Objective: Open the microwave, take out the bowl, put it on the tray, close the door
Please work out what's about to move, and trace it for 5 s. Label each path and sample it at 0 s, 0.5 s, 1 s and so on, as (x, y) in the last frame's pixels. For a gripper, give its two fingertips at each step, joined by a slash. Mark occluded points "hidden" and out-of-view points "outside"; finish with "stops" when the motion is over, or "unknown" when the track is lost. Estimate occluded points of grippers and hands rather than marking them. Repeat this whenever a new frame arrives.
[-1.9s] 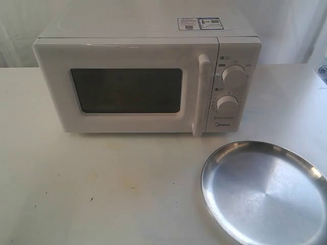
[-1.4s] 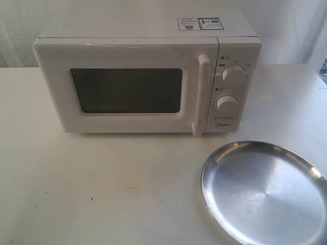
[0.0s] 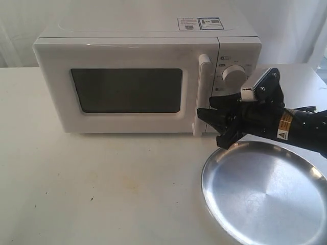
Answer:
white microwave door: (128, 87) (128, 87) (128, 87) (125, 98) (122, 112) (122, 117) (123, 116) (113, 125) (93, 139) (75, 147) (71, 148)
black robot gripper: (198, 112)/(210, 101) (193, 112)/(207, 102) (193, 110)/(205, 104) (190, 136)/(197, 124) (185, 168)/(187, 150) (195, 125)/(197, 108) (217, 82)/(221, 72) (203, 119)/(205, 113) (181, 122)/(183, 117) (149, 100)/(158, 92) (140, 88)/(152, 78)

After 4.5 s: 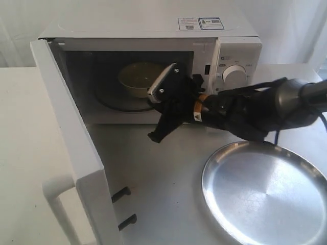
cream bowl: (142, 80) (142, 80) (144, 77) (152, 76) (197, 91) (268, 170) (292, 184) (293, 185) (292, 186) (292, 186) hidden
black robot gripper: (149, 100)/(158, 92) (140, 88)/(152, 78) (138, 86)/(147, 78) (141, 86)/(147, 80) (175, 107)/(182, 100) (238, 185)/(246, 178) (261, 189)/(269, 183) (261, 187)/(269, 181) (256, 188)/(267, 181) (245, 185)/(265, 173) (226, 163)/(236, 152)

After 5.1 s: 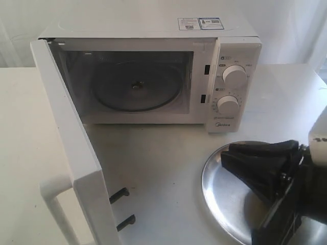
white microwave door: (73, 148) (73, 148) (73, 148) (103, 132) (117, 113) (125, 94) (128, 87) stops
black robot gripper: (222, 159)/(230, 148) (86, 143)/(91, 132) (73, 146)/(84, 134) (107, 138)/(118, 129) (128, 120)/(138, 114) (144, 102)/(154, 96) (206, 76)/(215, 66) (298, 45)/(305, 28) outside outside outside

